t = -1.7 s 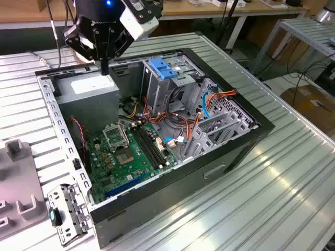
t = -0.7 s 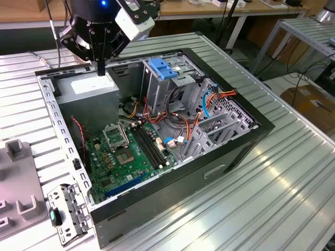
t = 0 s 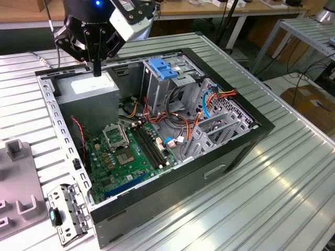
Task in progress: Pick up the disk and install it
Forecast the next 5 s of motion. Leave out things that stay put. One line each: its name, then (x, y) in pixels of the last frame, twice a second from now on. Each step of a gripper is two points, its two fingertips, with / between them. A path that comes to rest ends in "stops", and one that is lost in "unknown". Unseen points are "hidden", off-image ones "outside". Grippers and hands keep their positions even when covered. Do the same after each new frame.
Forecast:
gripper: (99, 77)/(99, 77) (98, 77)/(97, 77) (96, 78)/(95, 78) (94, 78)/(94, 78) (93, 78)/(92, 79) (91, 79)/(91, 79) (90, 79)/(89, 79) (88, 79)/(88, 80) (87, 80)/(86, 80) (84, 80)/(84, 80) (83, 81)/(83, 81)

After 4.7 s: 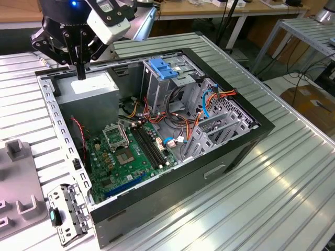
gripper: (84, 80)/(83, 81) (82, 81)/(82, 81) (80, 81)/(80, 81) (78, 82)/(78, 82) (76, 82)/(76, 82) (75, 83)/(74, 83) (73, 83)/(72, 83) (70, 84)/(70, 84) (68, 84)/(68, 84) (67, 84)/(66, 84) (64, 85)/(64, 85)

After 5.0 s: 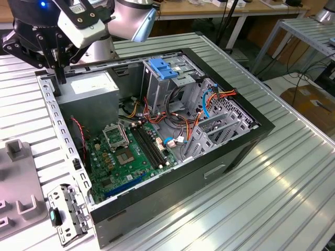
gripper: (64, 85)/(64, 85) (62, 85)/(62, 85) (60, 86)/(60, 86) (59, 86)/(58, 86) (57, 87)/(56, 87) (55, 87)/(54, 87) (52, 88)/(52, 88) (47, 89)/(47, 89) (39, 90)/(38, 90) (29, 92)/(28, 92) (23, 94)/(23, 94)

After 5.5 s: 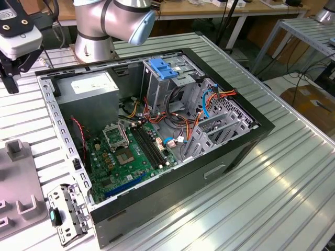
gripper: (17, 95)/(16, 96) (10, 97)/(10, 97) (1, 99)/(0, 100) outside outside outside outside outside outside outside outside

